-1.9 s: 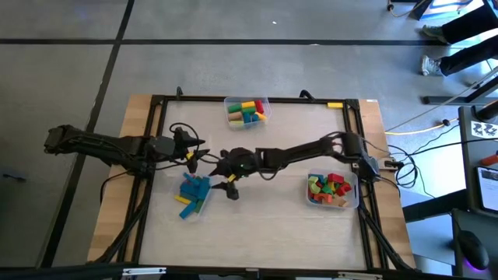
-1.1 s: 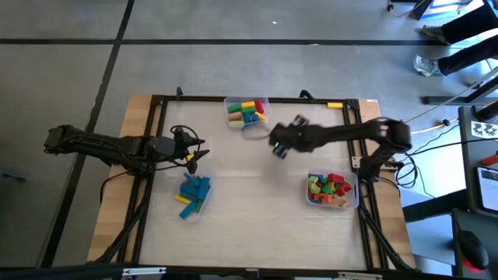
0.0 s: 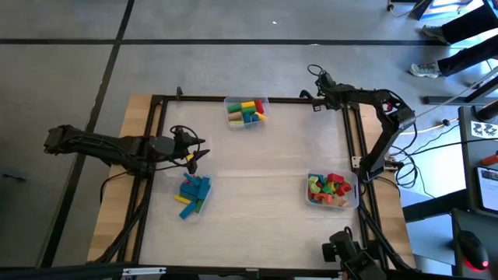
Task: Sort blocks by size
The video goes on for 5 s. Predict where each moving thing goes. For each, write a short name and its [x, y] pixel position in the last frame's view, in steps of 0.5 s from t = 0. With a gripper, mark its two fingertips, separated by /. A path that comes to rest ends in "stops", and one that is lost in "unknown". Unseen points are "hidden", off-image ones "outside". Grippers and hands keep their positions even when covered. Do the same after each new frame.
yellow rectangular block: hidden hidden hidden [299, 124] [298, 123] [297, 122] [296, 124] [294, 124] [288, 126] [264, 143] [241, 159]
robot's right gripper: [333, 103]/[333, 103] [329, 105]/[329, 105] [297, 117]/[298, 117] [290, 116]/[290, 115] [296, 123]/[300, 114] [291, 124]/[295, 112] [294, 130]/[294, 117] [295, 130]/[294, 118] [297, 129]/[297, 125] [287, 132]/[287, 129] [251, 160]/[251, 155]

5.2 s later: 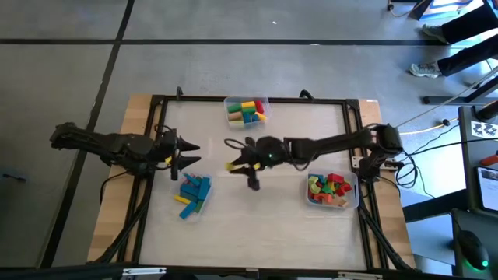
yellow rectangular block: [231, 166] [214, 177] [197, 189] [186, 200] [181, 206] stops
robot's left gripper: [200, 148]/[201, 157] [195, 147]/[195, 157] [195, 147]/[195, 157] [196, 150]/[196, 155] [193, 153]/[193, 153] [193, 152]/[193, 152] [193, 153]/[193, 153] [191, 152]/[191, 152] [192, 155]/[192, 155] [196, 159]/[196, 159] [197, 154]/[197, 154]
robot's right gripper: [233, 169]/[233, 165] [209, 183]/[210, 177] [198, 189]/[199, 181] [212, 180]/[213, 172] [234, 170]/[234, 169] [269, 157]/[269, 157] [292, 151]/[292, 151] [304, 147]/[304, 147] stops

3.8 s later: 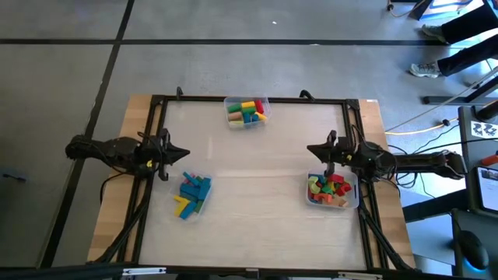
robot's left gripper: [189, 152]/[189, 152] [196, 162]/[196, 162] [196, 153]/[196, 153] stops
robot's right gripper: [307, 147]/[307, 147] [309, 146]/[309, 146] [309, 145]/[309, 144] [308, 156]/[308, 156] stops

